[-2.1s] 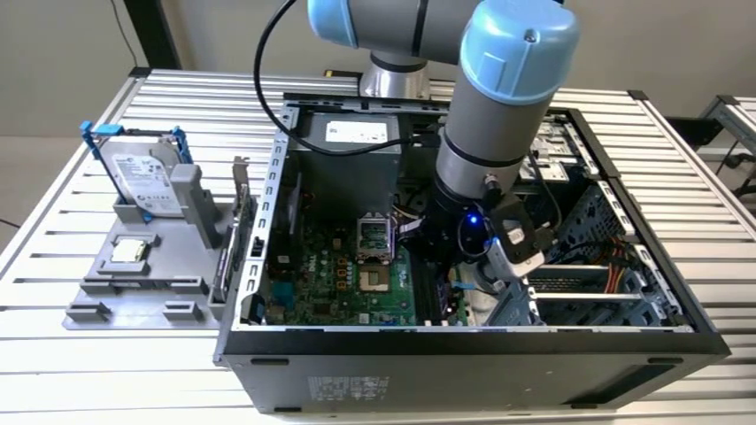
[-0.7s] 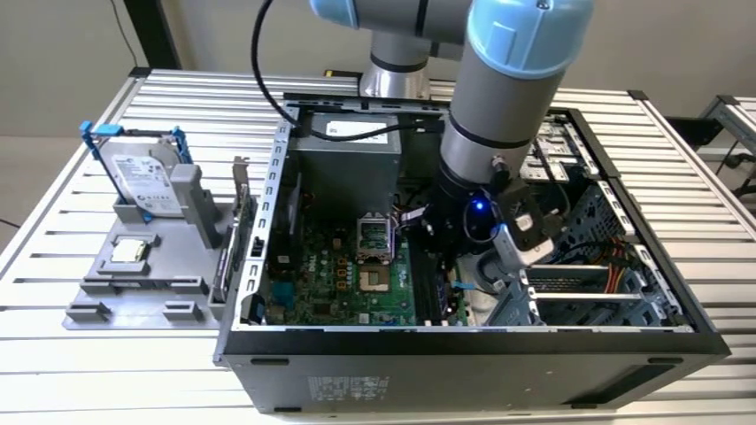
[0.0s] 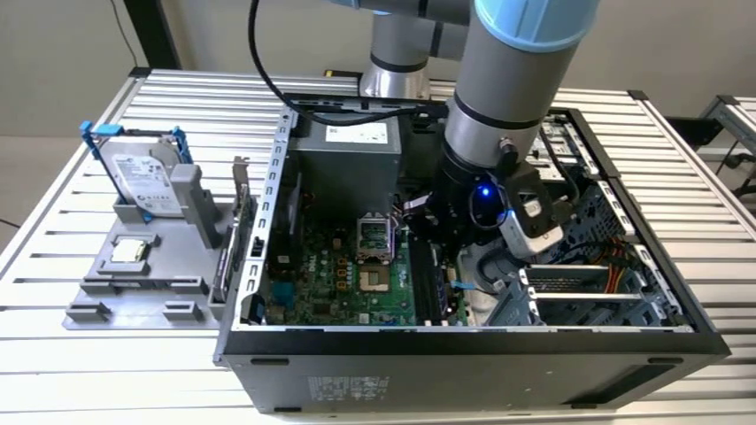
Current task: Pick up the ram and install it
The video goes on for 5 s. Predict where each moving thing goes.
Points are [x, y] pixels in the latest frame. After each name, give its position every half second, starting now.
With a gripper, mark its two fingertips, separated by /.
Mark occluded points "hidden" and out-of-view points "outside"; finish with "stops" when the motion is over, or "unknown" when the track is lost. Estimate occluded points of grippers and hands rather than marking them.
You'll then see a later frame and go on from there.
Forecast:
gripper: [483, 254]/[414, 253] [446, 260]/[446, 260] stops

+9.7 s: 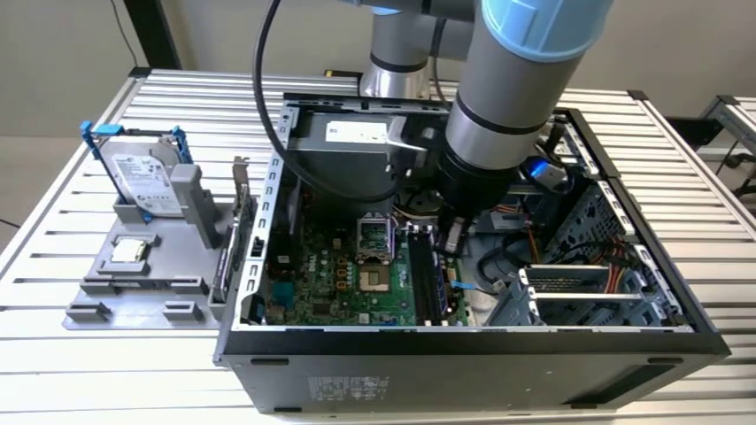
gripper: [442, 251]/[442, 251] [443, 250]/[443, 250] [443, 251]/[443, 251] [443, 252]/[443, 252] [440, 256]/[440, 256] [439, 259]/[439, 259] [441, 263]/[441, 263] [440, 267]/[440, 267] [442, 260]/[442, 260] [446, 250]/[446, 250] [450, 239]/[450, 239]

